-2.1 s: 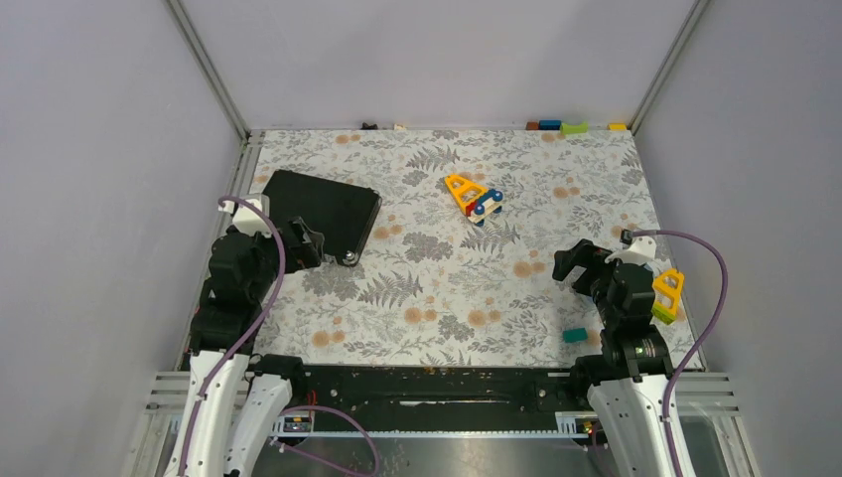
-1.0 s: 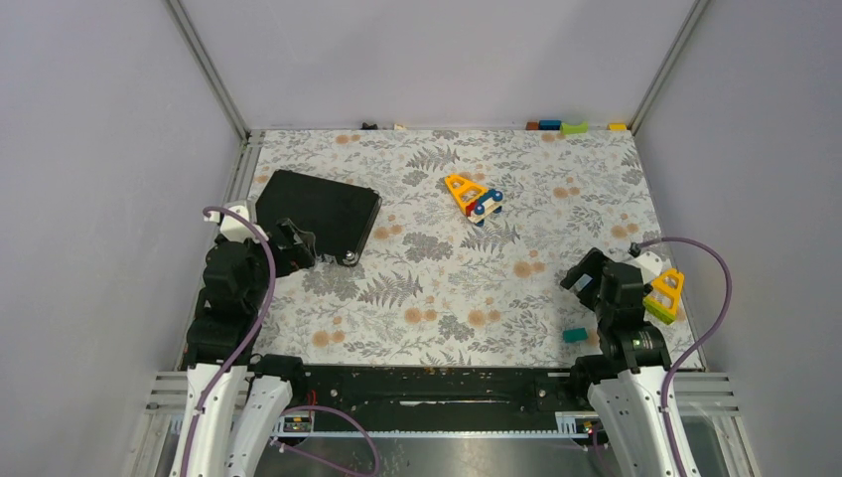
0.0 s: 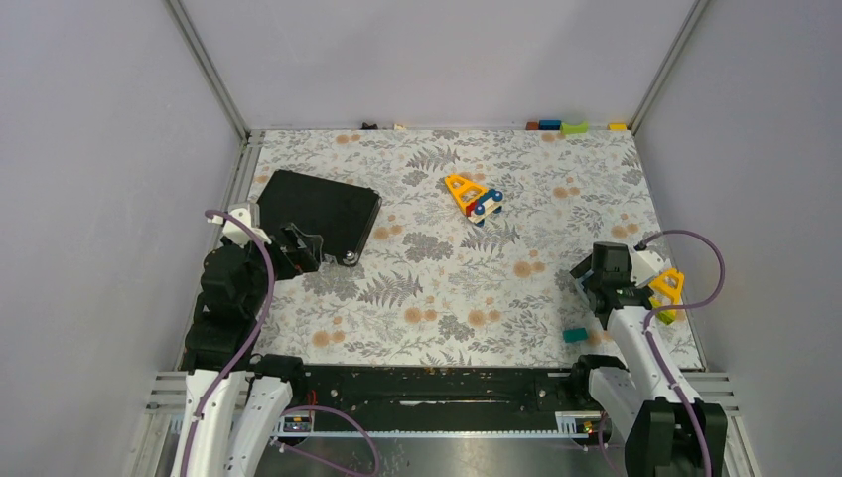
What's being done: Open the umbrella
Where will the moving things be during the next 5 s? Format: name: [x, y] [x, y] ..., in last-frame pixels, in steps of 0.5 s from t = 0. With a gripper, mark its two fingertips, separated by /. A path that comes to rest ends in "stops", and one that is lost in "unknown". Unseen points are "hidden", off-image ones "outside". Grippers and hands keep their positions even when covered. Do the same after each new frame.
light blue umbrella case: hidden hidden hidden [541, 251] [473, 236] [443, 240] [425, 237] [413, 250] [408, 285] [404, 329] [404, 331]
robot's left gripper: [280, 243]/[319, 236] [282, 243]/[321, 237] [288, 242]/[326, 237] [304, 242]/[340, 239] [375, 207]/[403, 212] [410, 230]/[433, 236] [413, 235]/[435, 239] [417, 238]/[426, 240] [426, 280]/[430, 296] [422, 321]/[419, 339] [422, 321]/[420, 339]
robot's right gripper: [586, 273]/[613, 303] [580, 274]/[605, 302] [576, 271]/[594, 287] [496, 277]/[518, 276] [459, 272]/[479, 262] [428, 276]/[450, 264] [407, 278]/[430, 265] [401, 284]/[437, 263] [448, 303]/[470, 271] [454, 335]/[465, 297] [440, 337]/[446, 308]

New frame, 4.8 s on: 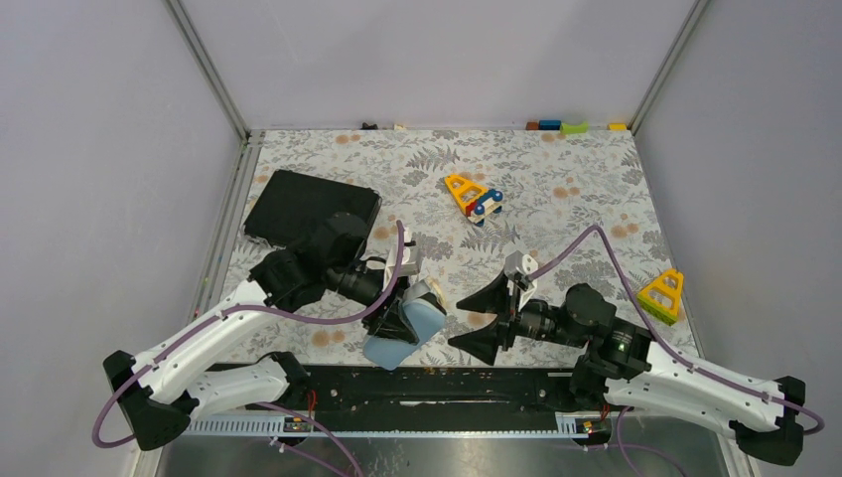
robot's right gripper: [447, 339]/[455, 305] [435, 338]/[440, 314] [439, 336]/[444, 312] [438, 333]/[443, 311] [440, 331]/[443, 314] [442, 325]/[442, 325] [441, 326]/[441, 326] [435, 335]/[435, 335] [432, 341]/[432, 341] [428, 338]/[428, 338] [424, 335]/[424, 335]

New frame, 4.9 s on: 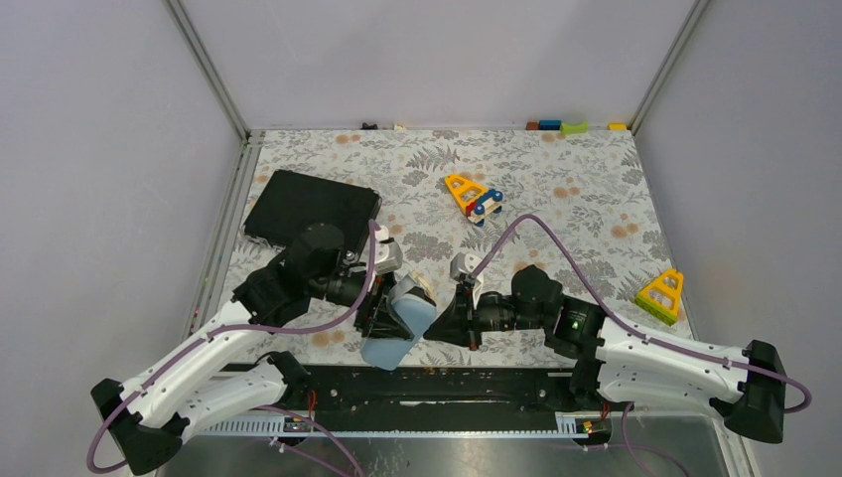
light blue umbrella case: [399, 329] [403, 303] stops
robot's left gripper: [415, 316]/[414, 333] [415, 290]/[419, 306] [414, 280]/[421, 290] stops
robot's right gripper: [424, 335]/[424, 335] [442, 341]/[459, 311] [437, 309]/[459, 286] [428, 293]/[447, 275] [429, 288]/[446, 272] [425, 289]/[441, 273] [429, 280]/[430, 278] [429, 288]/[429, 288] [429, 295]/[429, 295] [428, 298]/[428, 298] [422, 305]/[422, 305]

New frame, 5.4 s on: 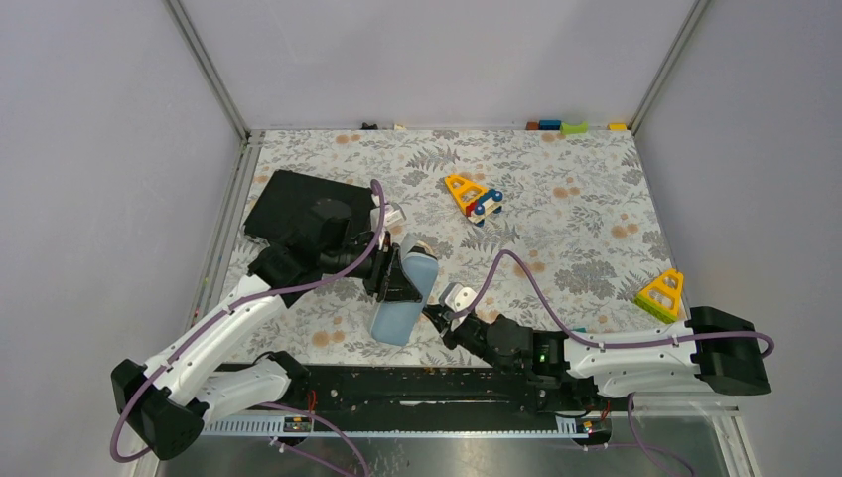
light blue umbrella case: [404, 296] [401, 296] [398, 296] [395, 286] [392, 277] [386, 274] [380, 272] [374, 267] [369, 263] [361, 258] [355, 254]
robot's left gripper: [414, 284]/[421, 294] [410, 284]/[418, 292] [407, 285]/[415, 292] [403, 274]/[411, 280] [398, 263]/[406, 267] [391, 264]/[399, 265] [385, 260]/[394, 261] [378, 254]/[387, 256] [372, 248]/[383, 251] [365, 242]/[377, 244] [358, 236]/[371, 238]
robot's right gripper: [420, 307]/[420, 307] [416, 313]/[416, 313] [410, 320]/[410, 320] [406, 327]/[406, 327] [404, 324]/[404, 324] [397, 329]/[397, 329] [389, 327]/[389, 327] [377, 324]/[377, 324] [370, 319]/[370, 319] [355, 315]/[355, 315] [347, 310]/[347, 310]

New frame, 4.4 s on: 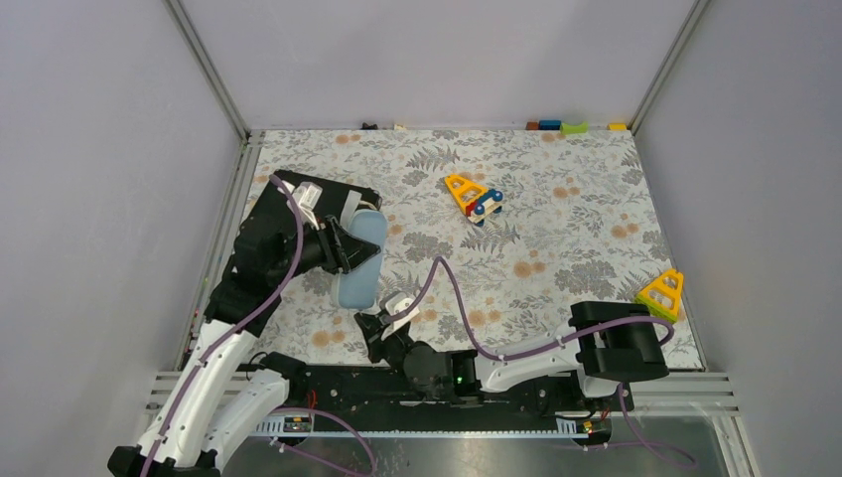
light blue umbrella case: [362, 258] [356, 254] [351, 251] [346, 248] [349, 243] [357, 244] [365, 252] [371, 262] [385, 266] [412, 262] [456, 246]
robot's left gripper: [366, 242]/[378, 245] [359, 236]/[371, 238] [354, 232]/[366, 234] [348, 230]/[361, 232] [350, 223]/[363, 226] [363, 221]/[373, 228] [375, 228]/[381, 239] [389, 241]/[390, 257] [390, 246]/[389, 262] [391, 235]/[396, 265] [392, 242]/[409, 275]
robot's right gripper: [355, 316]/[355, 316] [348, 310]/[348, 310] [342, 307]/[342, 307] [338, 306]/[338, 306] [356, 331]/[384, 308] [389, 303]/[414, 276] [383, 307]/[397, 276] [364, 300]/[373, 267] [353, 292]/[354, 279] [375, 290]/[380, 278] [441, 262]/[454, 257]

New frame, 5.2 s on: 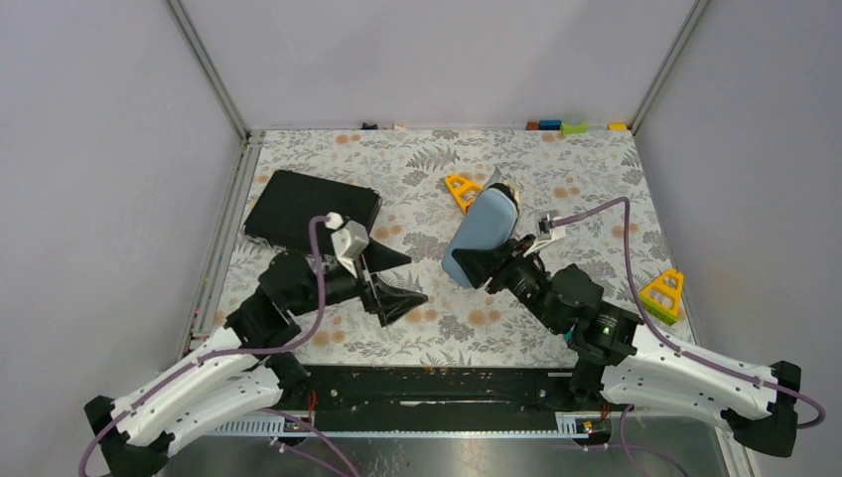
light blue umbrella case: [480, 235] [472, 226] [460, 225] [456, 225] [455, 225] [454, 229] [451, 237] [448, 253] [444, 272] [436, 283] [426, 297]
robot's left gripper: [411, 259]/[428, 294] [427, 265]/[444, 294] [435, 272]/[444, 286] [437, 276]/[438, 278] [433, 273]/[434, 273] [428, 274]/[429, 274] [416, 262]/[416, 263] [419, 279]/[419, 279] [415, 299]/[415, 300] [410, 304]/[410, 305] [405, 302]/[405, 303]
robot's right gripper: [454, 250]/[467, 247] [444, 240]/[456, 241] [433, 236]/[444, 238] [427, 236]/[438, 239] [428, 234]/[438, 237] [426, 241]/[437, 241] [425, 250]/[436, 249] [427, 272]/[438, 264] [426, 302]/[433, 287] [420, 312]/[427, 297] [416, 321]/[422, 306]

